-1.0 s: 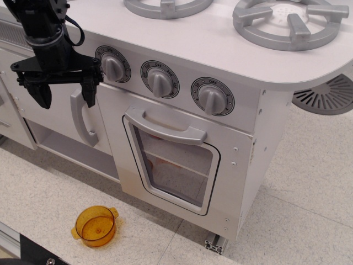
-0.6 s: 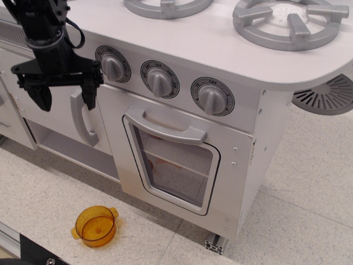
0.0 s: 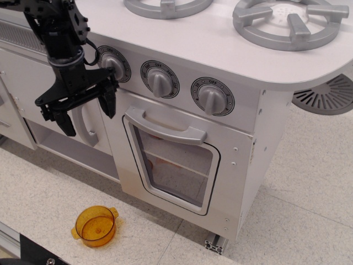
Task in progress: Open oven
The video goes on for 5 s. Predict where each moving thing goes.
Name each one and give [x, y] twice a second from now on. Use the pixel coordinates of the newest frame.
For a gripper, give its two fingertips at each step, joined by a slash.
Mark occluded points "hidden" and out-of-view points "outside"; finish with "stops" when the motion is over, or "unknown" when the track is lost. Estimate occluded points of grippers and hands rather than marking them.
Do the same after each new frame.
white oven door with window and grey handle: [175, 163] [175, 163] [175, 163] [174, 165] [170, 174] [166, 184] [165, 184] [165, 184] [165, 184] [170, 212] [187, 240]
black robot gripper: [73, 136]/[111, 118] [96, 145]/[127, 119] [120, 148]/[147, 118] [127, 154]/[155, 124] [113, 165]/[145, 136] [73, 150]/[113, 128] [54, 119]/[98, 105] [64, 114]/[106, 108] [76, 123]/[116, 120] [79, 160]/[122, 151] [96, 199]/[139, 180]

